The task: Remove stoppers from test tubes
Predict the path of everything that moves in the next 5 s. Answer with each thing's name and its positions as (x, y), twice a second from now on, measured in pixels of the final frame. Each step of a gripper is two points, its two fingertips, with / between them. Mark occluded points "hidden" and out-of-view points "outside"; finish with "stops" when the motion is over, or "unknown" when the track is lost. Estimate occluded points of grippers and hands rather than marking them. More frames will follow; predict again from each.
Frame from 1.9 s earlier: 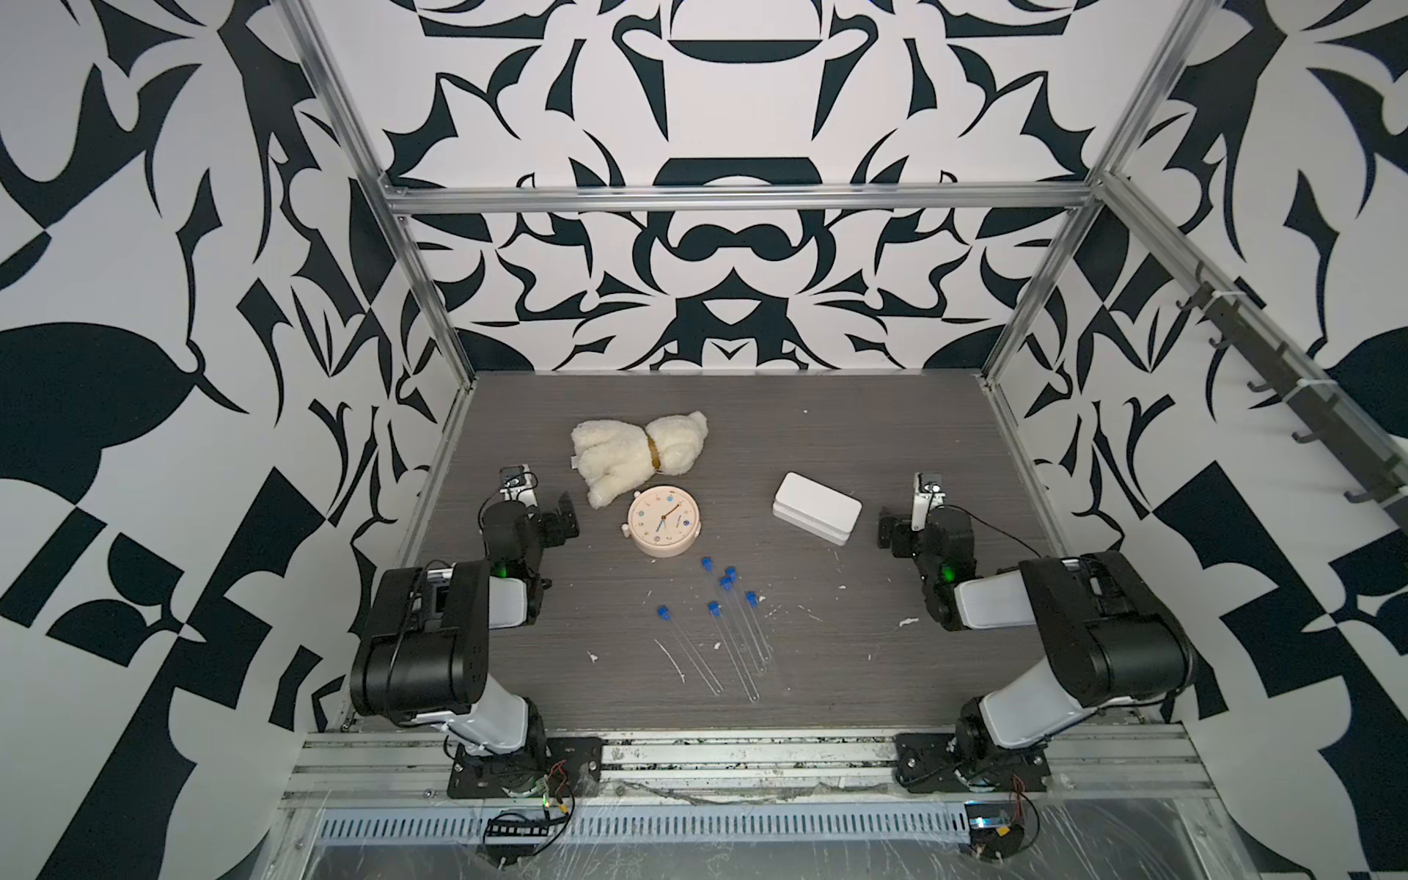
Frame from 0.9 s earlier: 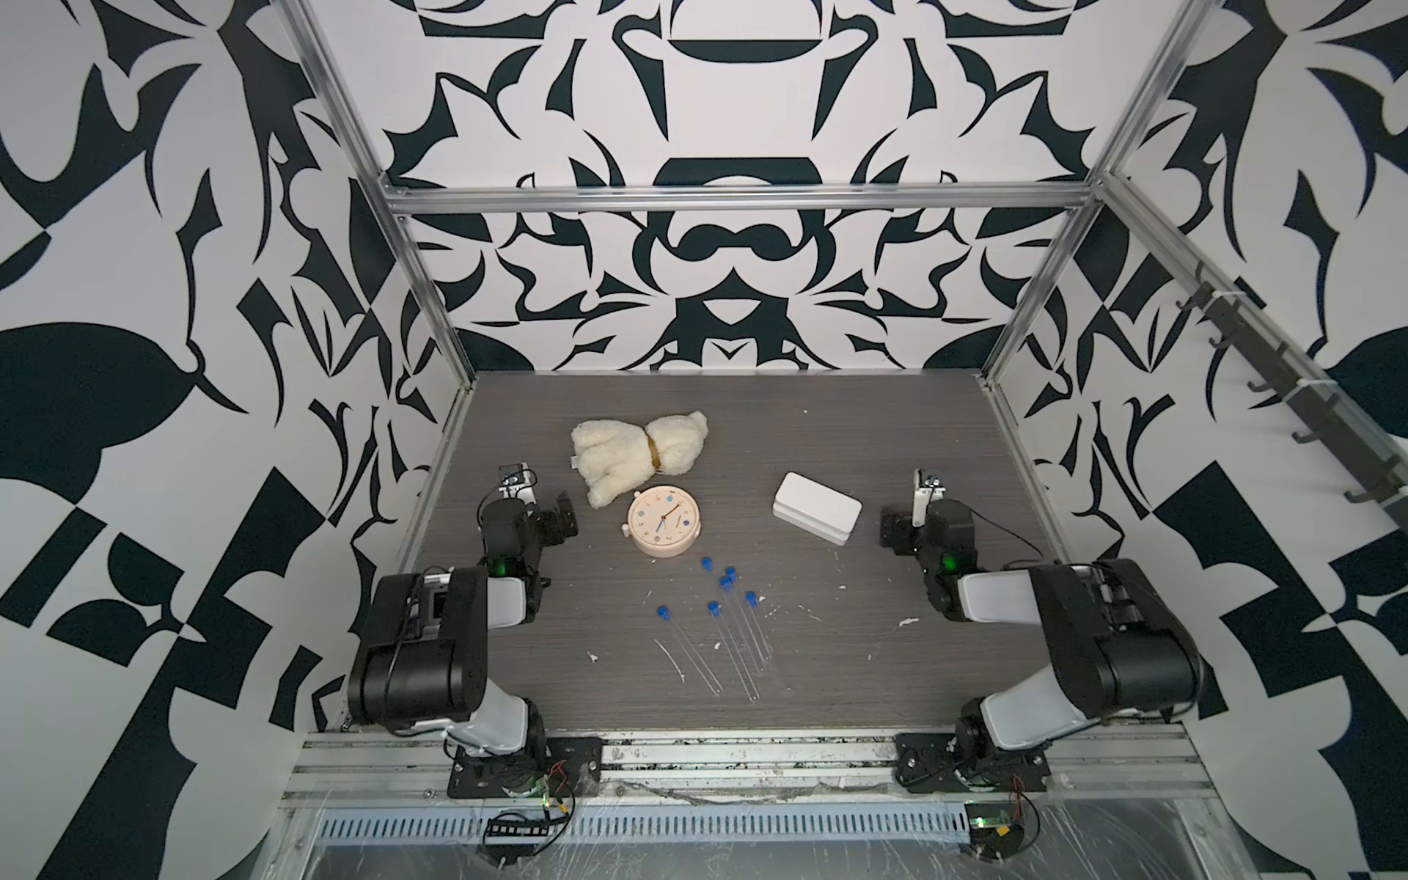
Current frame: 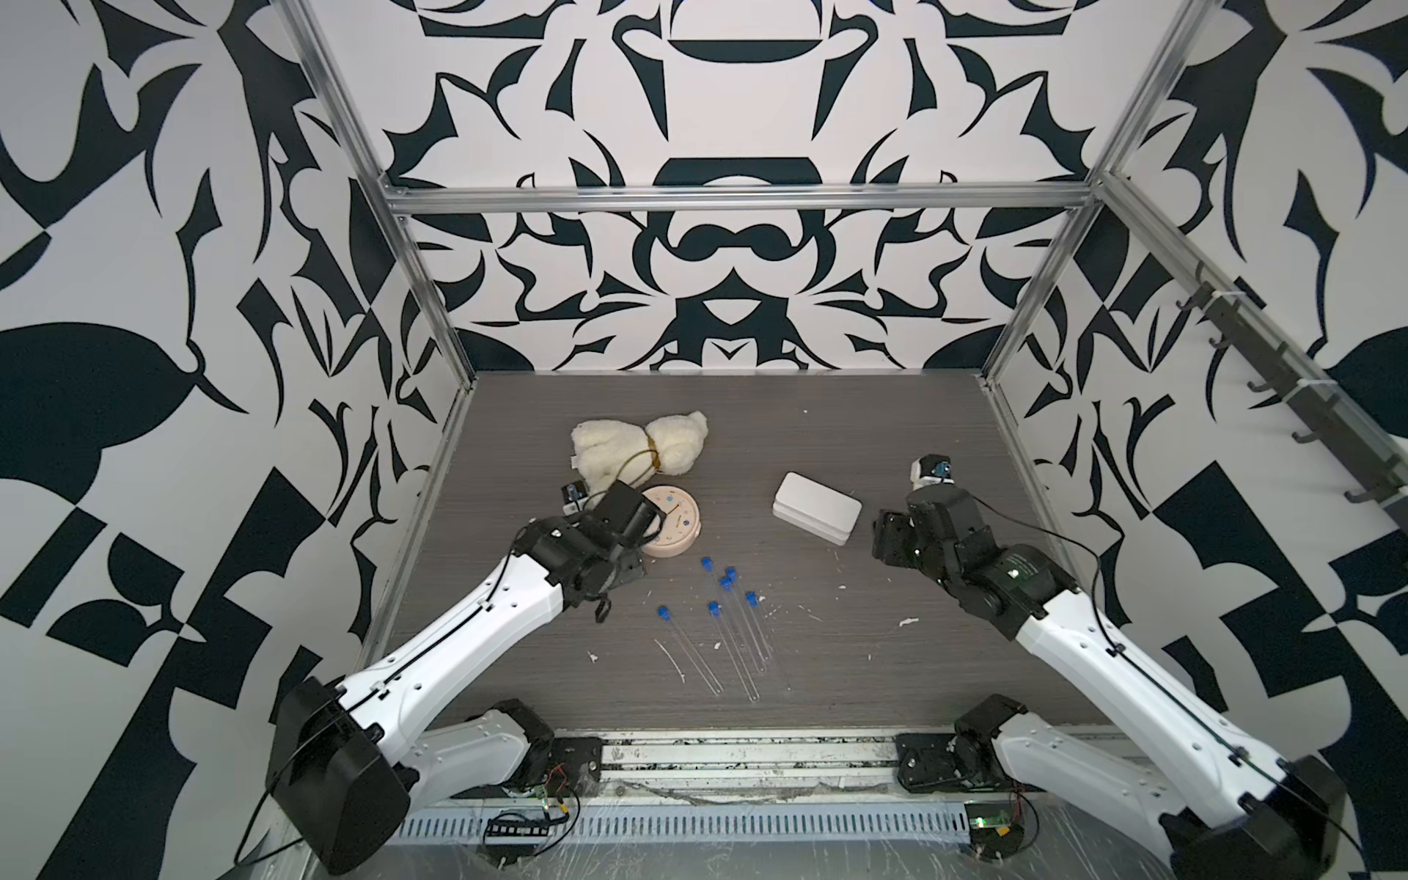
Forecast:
left gripper: (625, 572)/(647, 572) (652, 603)/(674, 605) (680, 633)/(702, 638) (700, 657)/(722, 664) (692, 656)/(713, 663) (684, 654)/(703, 661) (678, 652)/(695, 659) (673, 650)/(691, 655) (674, 649)/(688, 653) stops
right gripper: (876, 537)/(882, 517) (871, 551)/(879, 533) (866, 565)/(876, 548) (862, 576)/(873, 561) stops

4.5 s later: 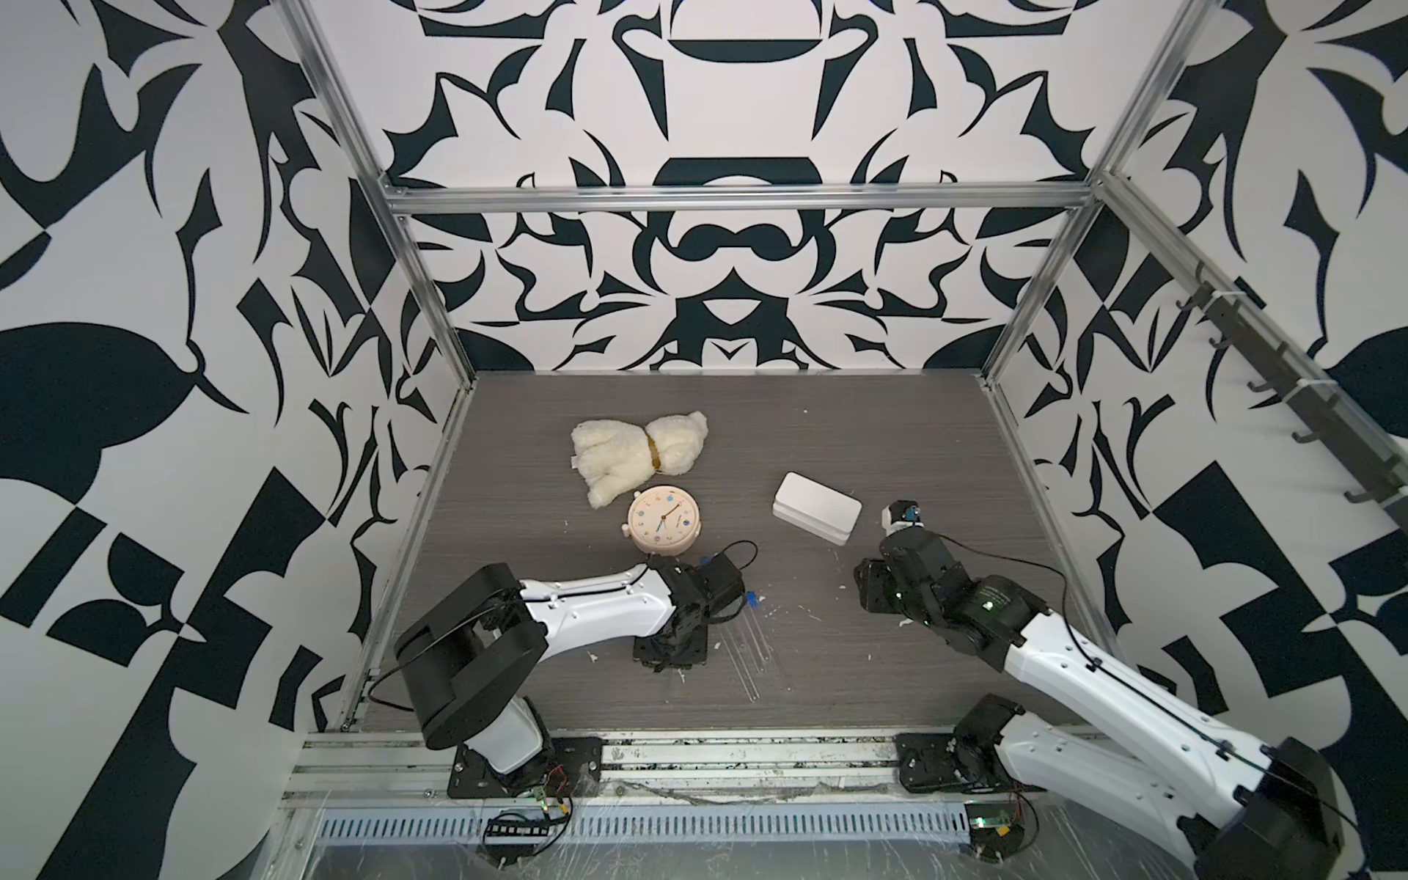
left gripper: (678, 647)/(684, 649) (671, 647)/(678, 649) (690, 640)/(697, 642) (738, 617)/(745, 620) (766, 599)/(773, 601) (773, 591)/(780, 593) stops
right gripper: (856, 574)/(867, 561) (853, 573)/(864, 559) (837, 565)/(845, 554) (805, 541)/(810, 530) (782, 531)/(787, 519) (772, 535)/(777, 521) (766, 533)/(771, 520) (766, 534)/(770, 521) (767, 536)/(771, 523) (771, 542)/(774, 528) (776, 547)/(778, 534)

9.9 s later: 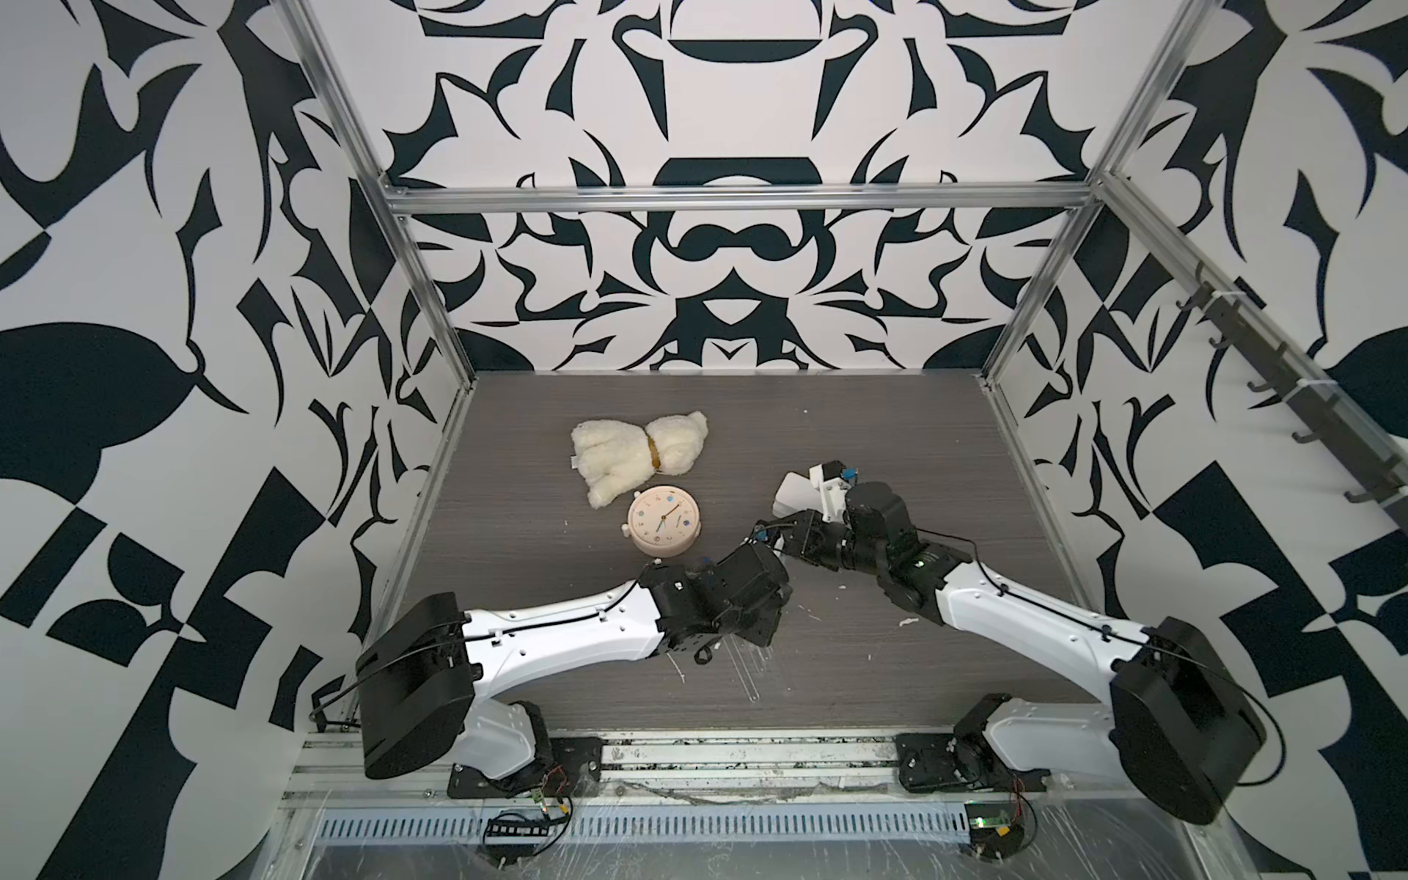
clear glass test tube: (783, 583) (785, 587) (785, 589) hidden hidden hidden hidden hidden hidden (631, 634) (635, 634)
left gripper: (779, 590)/(785, 592) (781, 592)/(788, 594) (781, 594)/(788, 596) (778, 597)/(785, 599) (765, 598)/(771, 601) (709, 597)/(716, 599) (659, 601)/(666, 604) (641, 611)/(647, 613) (632, 621)/(639, 623) (625, 626)/(640, 628) (627, 616)/(648, 619)
right gripper: (770, 535)/(772, 526) (770, 532)/(772, 524) (776, 525)/(778, 518) (782, 519)/(786, 511) (804, 514)/(810, 504) (840, 515)/(848, 503) (853, 524)/(863, 510) (850, 532)/(861, 520) stops

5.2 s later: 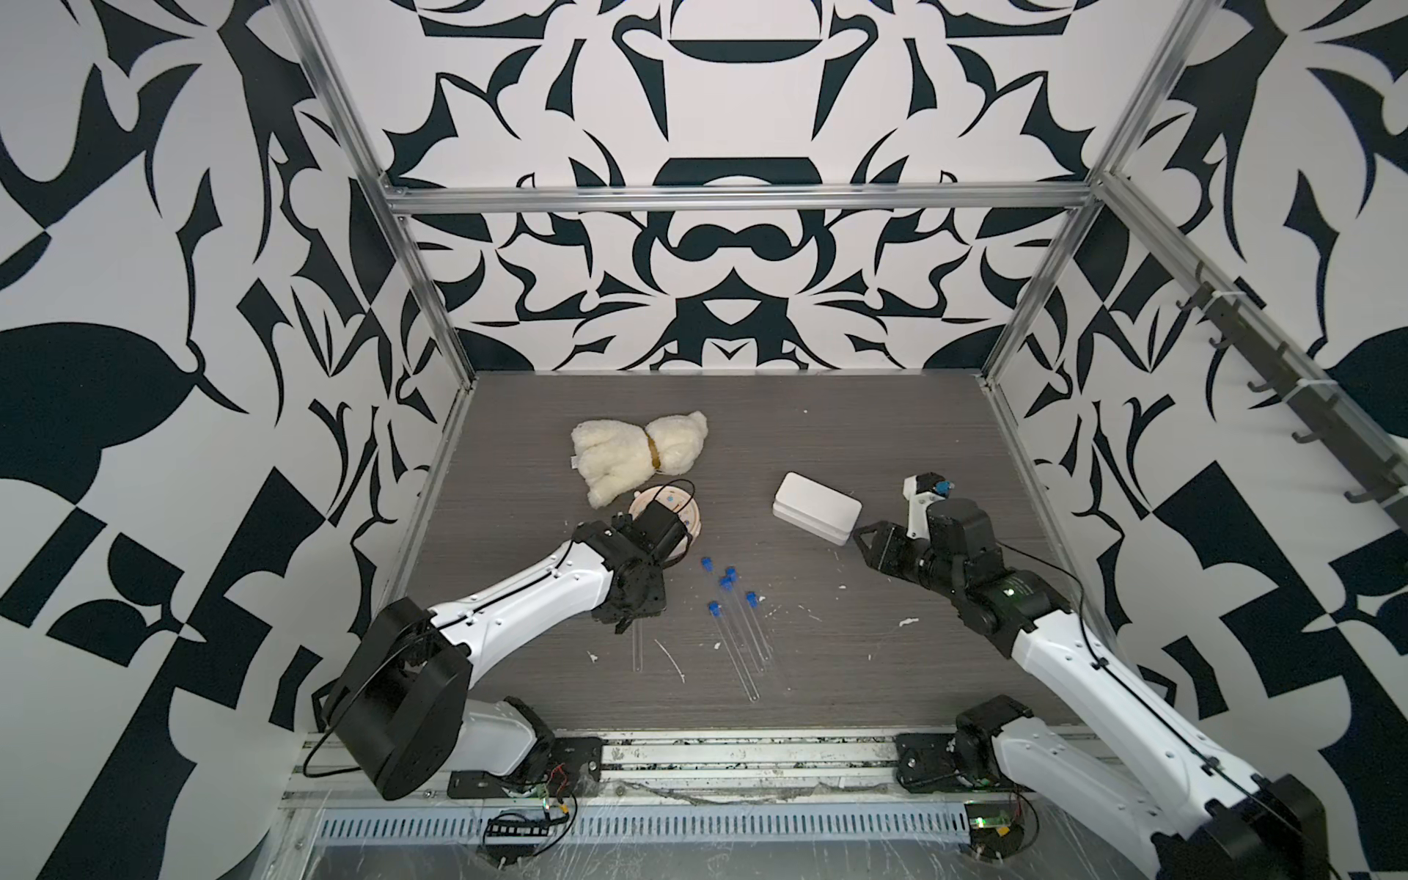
left gripper: (629, 609)/(651, 612) (677, 619)/(697, 624) (724, 629)/(744, 636) (722, 637)/(742, 642) (720, 640)/(739, 644) (718, 641)/(737, 646) (715, 645)/(733, 649) (708, 649)/(723, 653) stops

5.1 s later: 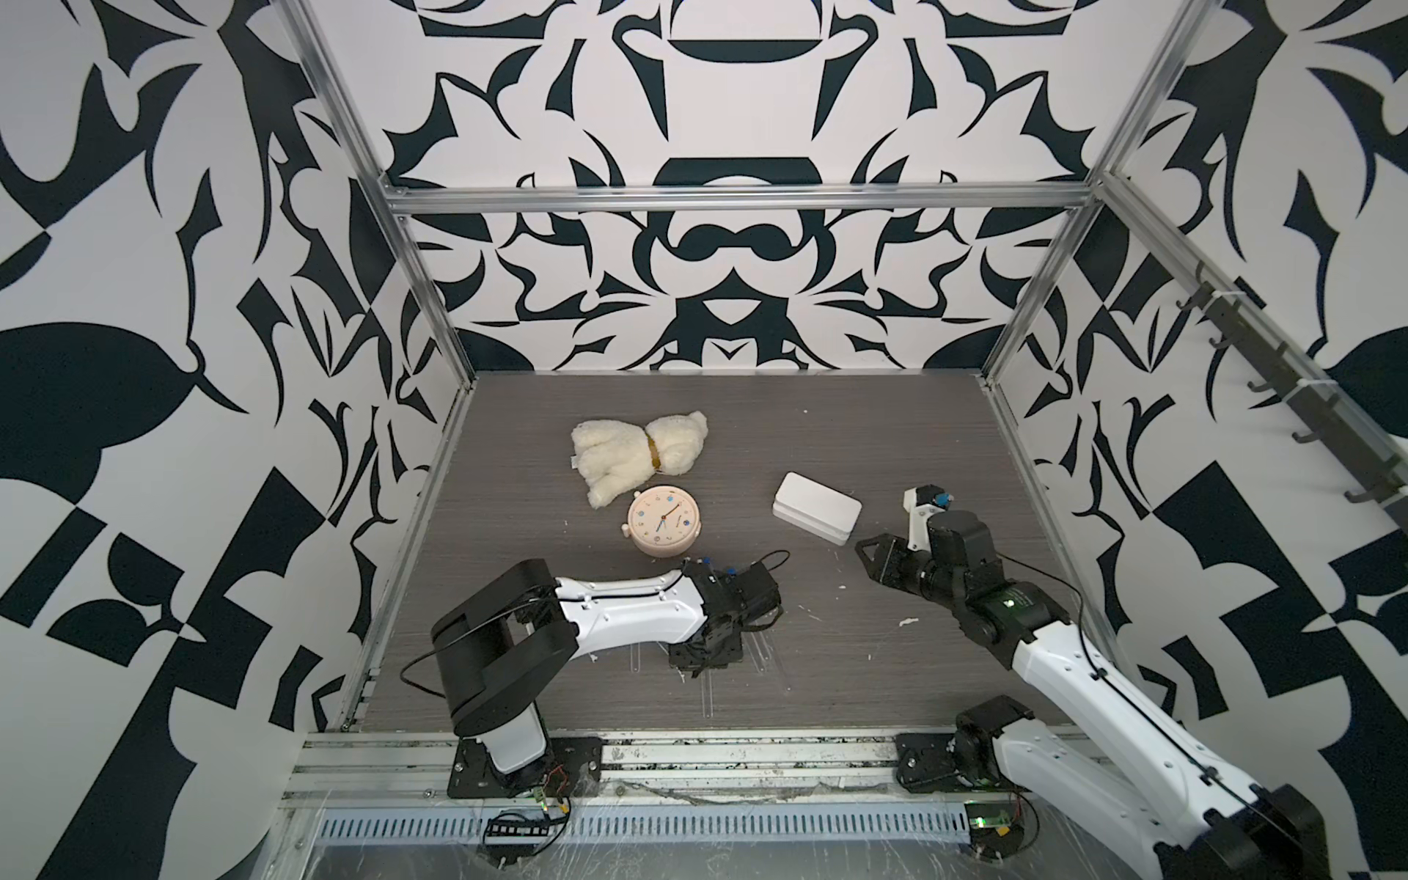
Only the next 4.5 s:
clear test tube with blue stopper: (708, 660) (702, 660) hidden hidden (799, 600) stops
left gripper: (704, 651)/(713, 653) (700, 649)/(706, 651) (742, 623)/(749, 626) (781, 602)/(787, 604) (797, 598)/(803, 600) stops
right gripper: (854, 550)/(865, 539) (851, 548)/(862, 537) (833, 542)/(843, 531) (815, 539)/(823, 528) (800, 545)/(807, 532) (798, 536)/(805, 522) (796, 540)/(801, 527) stops

